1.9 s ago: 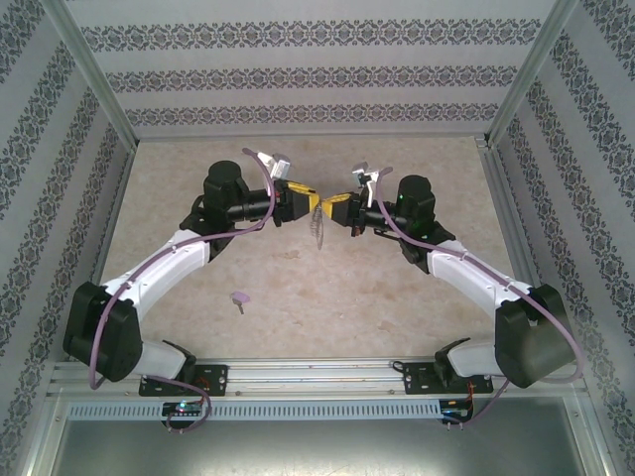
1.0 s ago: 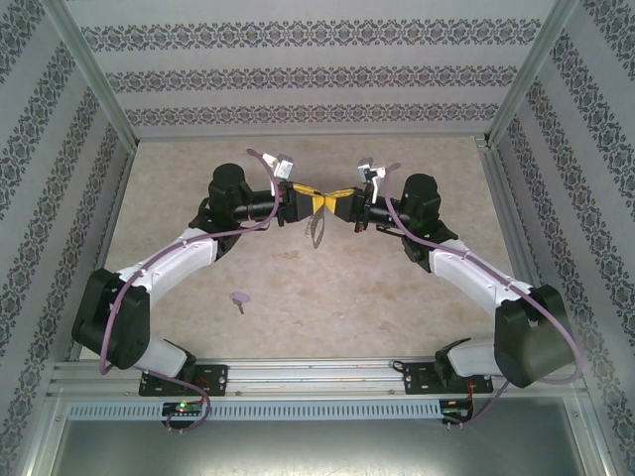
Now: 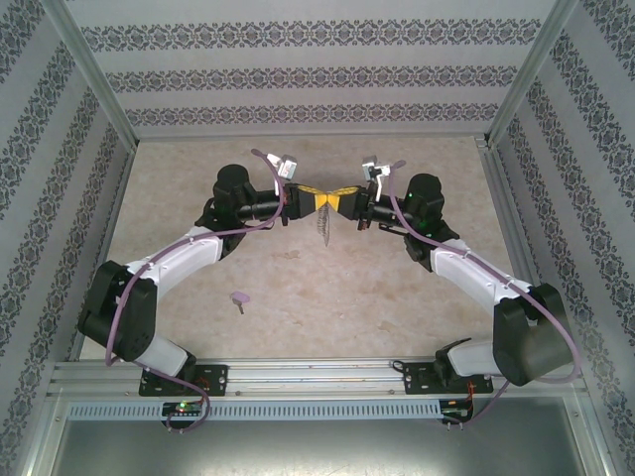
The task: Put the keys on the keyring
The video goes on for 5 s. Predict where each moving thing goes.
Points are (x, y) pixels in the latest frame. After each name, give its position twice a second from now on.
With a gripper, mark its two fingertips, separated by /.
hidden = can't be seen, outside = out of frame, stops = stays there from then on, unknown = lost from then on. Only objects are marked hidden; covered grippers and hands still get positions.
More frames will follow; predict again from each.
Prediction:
metal keyring holder with rings: (324, 224) (328, 224) (331, 224) (330, 232) (327, 232) (331, 233) (334, 219) (332, 213) (335, 224) (332, 229) (332, 230)
robot's left gripper: (326, 198)/(326, 198) (327, 194)/(328, 194) (326, 199)/(326, 199) (329, 207)/(329, 208) (329, 208)/(329, 209) (330, 207)/(330, 208) (311, 183)/(323, 196) (309, 179)/(323, 192) (321, 190)/(328, 202) (326, 200)/(330, 208) (330, 201)/(332, 206)
robot's right gripper: (328, 197)/(328, 197) (356, 187)/(363, 181) (349, 198)/(354, 192) (337, 205)/(341, 200) (336, 207)/(338, 203) (336, 207)/(336, 207) (341, 198)/(341, 198) (343, 191)/(343, 191) (340, 202)/(340, 202) (337, 207)/(337, 207) (337, 207)/(338, 207)

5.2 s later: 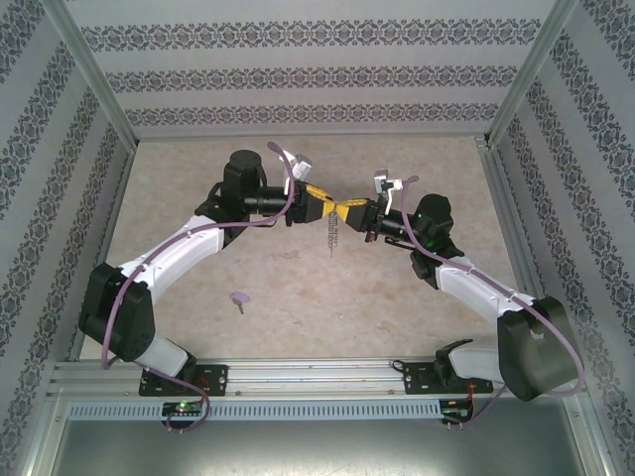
metal keyring holder with rings: (332, 230) (332, 232) (335, 233) (336, 227) (335, 231) (329, 244) (327, 250) (329, 248) (330, 246) (327, 244) (331, 248)
robot's left gripper: (332, 201)/(334, 206) (335, 205)/(335, 205) (333, 206)/(333, 206) (335, 199)/(335, 199) (334, 212)/(334, 212) (329, 214)/(329, 214) (329, 225)/(329, 225) stops
robot's right gripper: (337, 207)/(337, 207) (338, 207)/(338, 207) (371, 198)/(379, 194) (375, 206)/(385, 205) (372, 211)/(382, 210) (359, 217)/(368, 213) (342, 226)/(346, 220) (334, 226)/(337, 222) stops

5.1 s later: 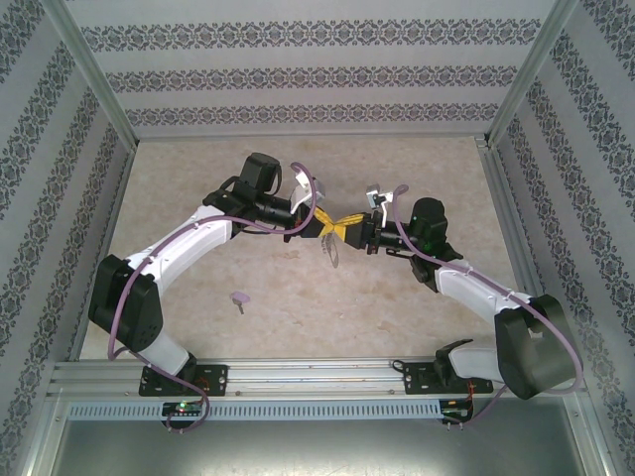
metal keyring holder with rings: (331, 249) (333, 255) (335, 241) (335, 234) (333, 230) (332, 227) (333, 226) (334, 228) (335, 229) (333, 231) (331, 235)
robot's left gripper: (333, 228)/(333, 228) (333, 227)/(333, 227) (329, 210)/(332, 215) (318, 193)/(325, 201) (327, 194)/(332, 202) (331, 196)/(333, 201) (333, 198)/(335, 202) (334, 196)/(335, 199) (336, 196)/(336, 196) (331, 202)/(331, 202) (332, 203)/(332, 203)
robot's right gripper: (334, 228)/(336, 226) (334, 230)/(334, 230) (337, 221)/(337, 221) (342, 208)/(342, 208) (341, 204)/(341, 204) (340, 201)/(340, 201) (340, 200)/(340, 200) (339, 201)/(339, 200) (346, 201)/(347, 196) (373, 206)/(377, 201) (371, 210)/(375, 207)

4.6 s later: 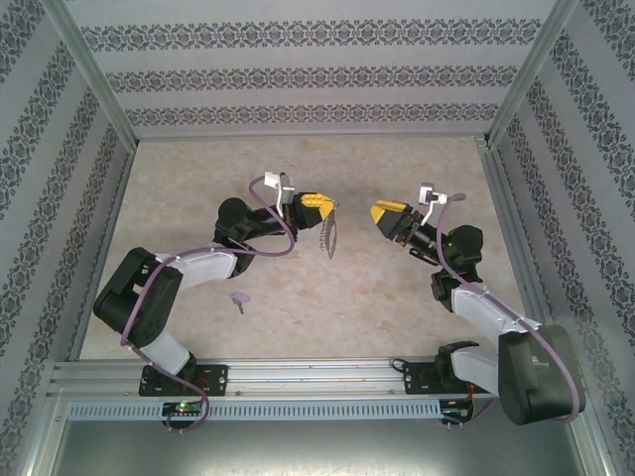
metal keyring holder with rings: (329, 233) (332, 235) (334, 239) (336, 242) (333, 254) (330, 256) (341, 242) (344, 225) (349, 228) (345, 228) (345, 224)
robot's left gripper: (332, 203)/(332, 203) (334, 205)/(334, 205) (339, 202)/(339, 203) (336, 224)/(336, 224) (336, 226)/(336, 226) (335, 225)/(335, 225) (321, 197)/(328, 208) (329, 193)/(335, 199) (338, 193)/(341, 198) (341, 197)/(344, 201) (344, 198)/(346, 200)
robot's right gripper: (373, 207)/(377, 203) (370, 210)/(374, 207) (363, 213)/(368, 210) (351, 219)/(354, 213) (339, 226)/(340, 222) (337, 226)/(337, 226) (347, 213)/(347, 213) (353, 205)/(353, 205) (353, 200)/(353, 199) stops

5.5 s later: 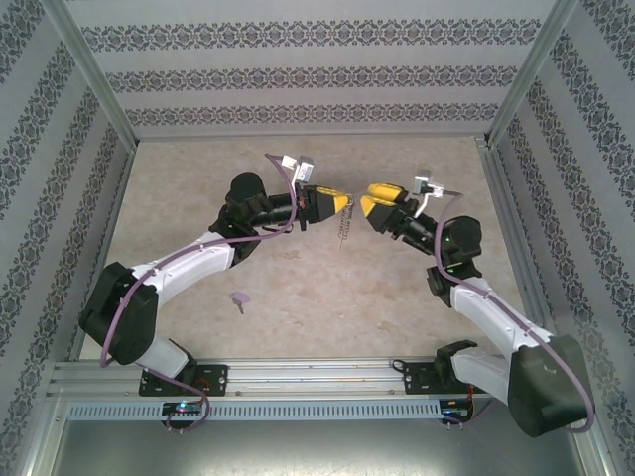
metal keyring holder with rings: (345, 220) (339, 230) (335, 232) (317, 212) (288, 179) (259, 155) (252, 158) (247, 155) (248, 155) (251, 156) (254, 154)
robot's left gripper: (347, 199)/(347, 199) (338, 203)/(338, 204) (333, 206)/(333, 206) (321, 187)/(321, 187) (277, 150)/(277, 150) (243, 127)/(243, 127) (234, 124)/(234, 124) (235, 124)/(235, 125) (235, 125)/(236, 125) stops
robot's right gripper: (363, 198)/(369, 188) (377, 208)/(386, 202) (370, 215)/(379, 210) (322, 275)/(334, 267) (263, 296)/(276, 285) (230, 300)/(241, 288) (225, 303)/(234, 292) (224, 303)/(230, 294) (234, 297)/(234, 297) (270, 265)/(271, 264) (243, 297)/(248, 288)

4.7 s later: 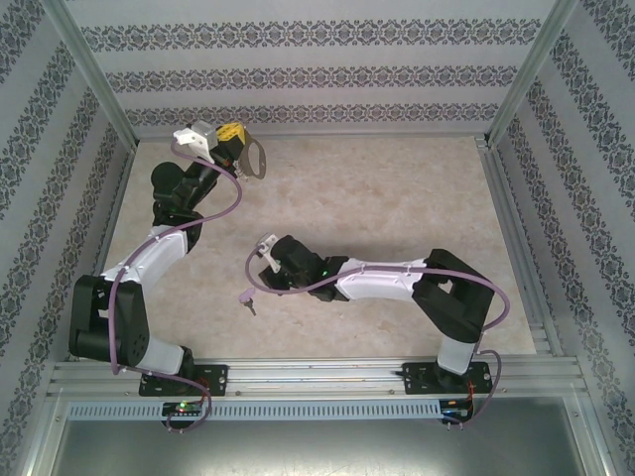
key with purple tag: (248, 299) hidden hidden hidden hidden (271, 291) (271, 291) hidden hidden hidden (270, 293)
robot's right gripper: (264, 273)/(268, 269) (240, 306)/(246, 296) (238, 308)/(243, 298) (239, 309)/(243, 300) (246, 301)/(246, 301) (278, 271)/(278, 270) (262, 288)/(268, 282) (259, 293)/(265, 287) (260, 295)/(266, 289) (263, 294)/(263, 293) (270, 288)/(270, 287)

